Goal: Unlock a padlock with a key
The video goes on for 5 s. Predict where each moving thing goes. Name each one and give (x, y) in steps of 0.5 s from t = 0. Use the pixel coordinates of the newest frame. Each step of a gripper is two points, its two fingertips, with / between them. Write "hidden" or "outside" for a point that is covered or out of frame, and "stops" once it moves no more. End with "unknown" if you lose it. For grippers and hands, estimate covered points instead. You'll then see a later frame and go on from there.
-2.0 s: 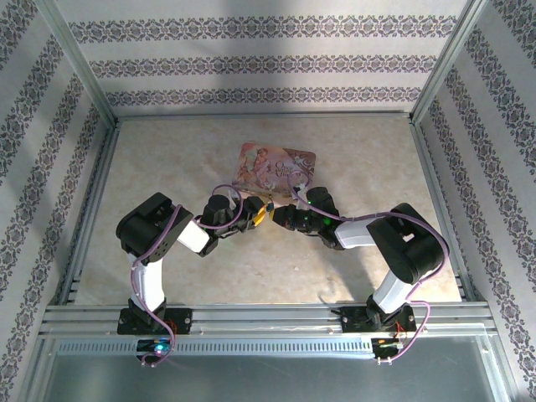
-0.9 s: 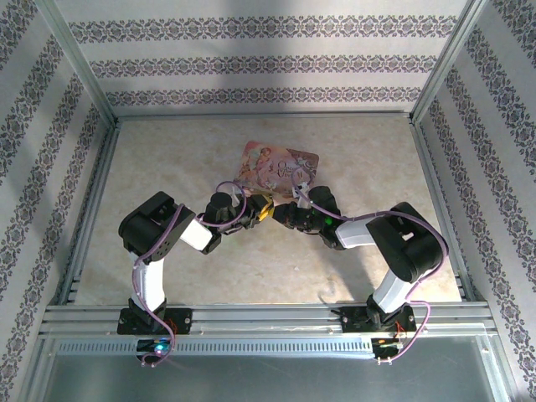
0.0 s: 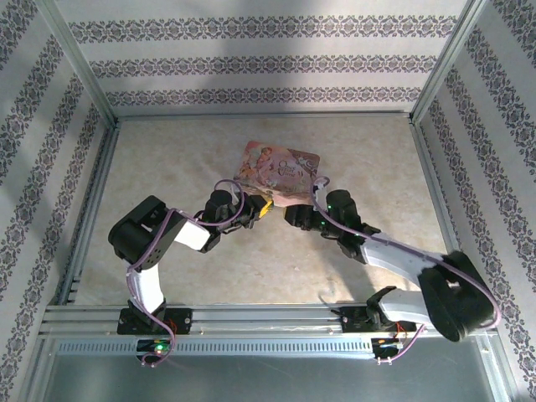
robot's right gripper: (283, 210)/(291, 210) (275, 232)/(283, 216) (283, 222)/(285, 206) (277, 214)/(278, 203) (273, 214)/(273, 206) (270, 212)/(270, 206) (268, 207)/(268, 207) stops

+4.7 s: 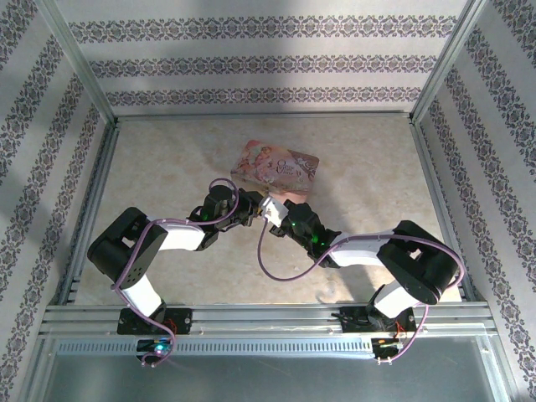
robot's left gripper: (267, 198)/(267, 197) (268, 205)/(268, 204) (268, 207)/(269, 204) (258, 210)/(261, 201) (226, 204)/(231, 194) (199, 202)/(208, 191) (195, 187)/(209, 175) (223, 169)/(235, 160) (237, 174)/(248, 166) (237, 191)/(249, 184) (238, 197)/(250, 189)
robot's right gripper: (267, 204)/(267, 204) (267, 211)/(267, 211) (267, 213)/(267, 213) (267, 214)/(267, 214) (266, 216)/(266, 216) (266, 223)/(267, 221) (266, 217)/(274, 205) (302, 193)/(324, 192) (299, 189)/(315, 199) (295, 175)/(310, 183) (312, 176)/(329, 182)

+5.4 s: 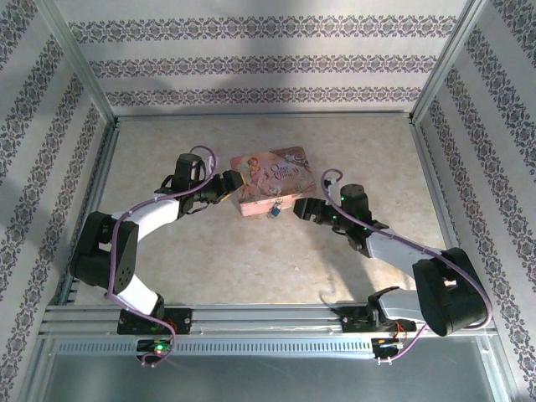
robot's left gripper: (233, 189)/(245, 180) (234, 195)/(245, 186) (235, 197)/(245, 188) (235, 197)/(245, 188) (231, 190)/(242, 181) (230, 192)/(241, 183) (228, 195)/(239, 186) (227, 196)/(239, 187) (227, 196)/(238, 186) (224, 192)/(236, 183) (220, 191)/(231, 182)
robot's right gripper: (294, 202)/(307, 204) (279, 213)/(288, 215) (276, 210)/(282, 211) (276, 209)/(278, 210) (283, 210)/(284, 210) (288, 210)/(288, 210) (290, 210)/(290, 210) (283, 208)/(286, 208) (273, 208)/(289, 207) (263, 215)/(284, 212) (266, 221)/(290, 216)

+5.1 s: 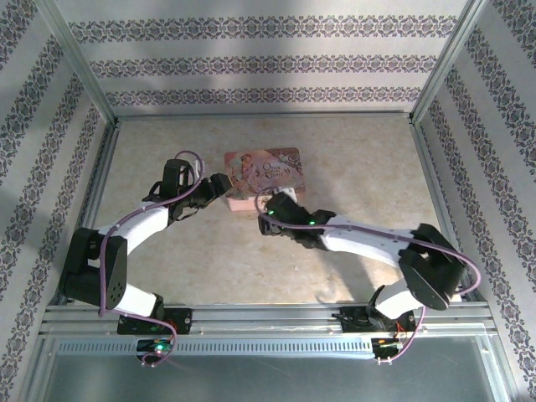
small blue padlock: hidden (269, 209) (270, 209) (269, 209) (270, 208) (272, 206) (275, 204) (276, 201) (284, 197) (292, 193) (298, 190)
robot's left gripper: (219, 192)/(232, 183) (223, 192)/(235, 183) (227, 194)/(238, 185) (228, 194)/(239, 184) (229, 194)/(240, 185) (232, 196)/(243, 187) (234, 196)/(246, 188) (234, 197)/(246, 189) (236, 197)/(247, 190) (235, 198)/(247, 190) (227, 200)/(240, 191)
robot's right gripper: (265, 218)/(288, 215) (269, 211)/(280, 212) (269, 211)/(277, 211) (269, 207)/(272, 207) (271, 207)/(271, 207) (275, 204)/(275, 204) (278, 201)/(278, 201) (281, 198)/(281, 198) (284, 196)/(284, 196) (297, 189)/(297, 189) (304, 183)/(304, 183)

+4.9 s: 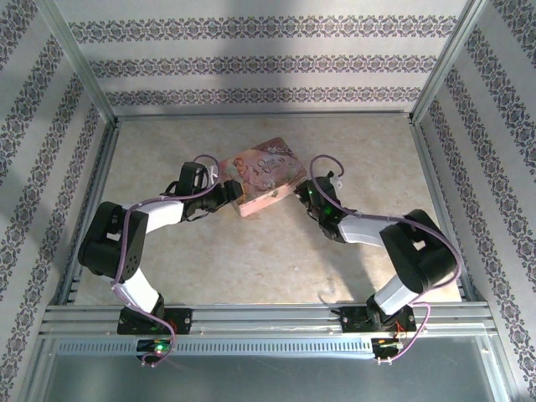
small blue padlock: (296, 191) (303, 186) (300, 218) (298, 239) (296, 257) stops
small silver key: hidden hidden (298, 234) (297, 247) (296, 265) stops
robot's left gripper: (230, 198)/(243, 190) (205, 177)/(222, 168) (175, 185)/(197, 176) (164, 187)/(188, 177) (162, 187)/(187, 177) (162, 187)/(187, 177) (159, 186)/(184, 175) (149, 184)/(175, 173) (140, 187)/(167, 174) (137, 190)/(164, 176) (137, 191)/(165, 178)
robot's right gripper: (303, 184)/(303, 184) (307, 180)/(307, 180) (304, 213)/(304, 213) (302, 245)/(302, 245) (299, 257)/(299, 257) (297, 254)/(300, 256) (305, 239)/(312, 243) (331, 202)/(343, 207) (354, 183)/(378, 191) (362, 185)/(391, 191) (361, 184)/(391, 189)

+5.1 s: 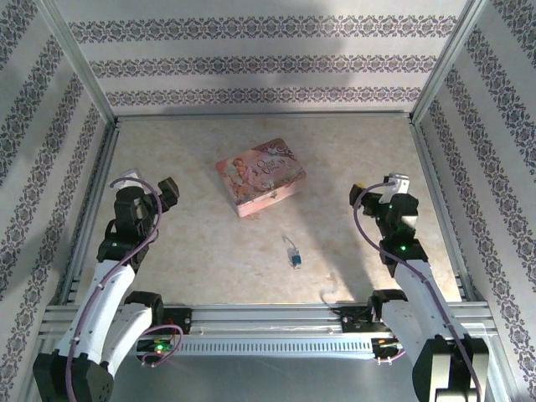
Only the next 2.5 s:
robot's left gripper: (137, 193)/(166, 180) (124, 195)/(156, 186) (128, 199)/(160, 191) (140, 196)/(170, 191) (158, 190)/(187, 190) (161, 182)/(189, 182)
robot's right gripper: (360, 183)/(390, 188) (358, 187)/(388, 191) (351, 189)/(379, 191) (349, 178)/(378, 179) stops

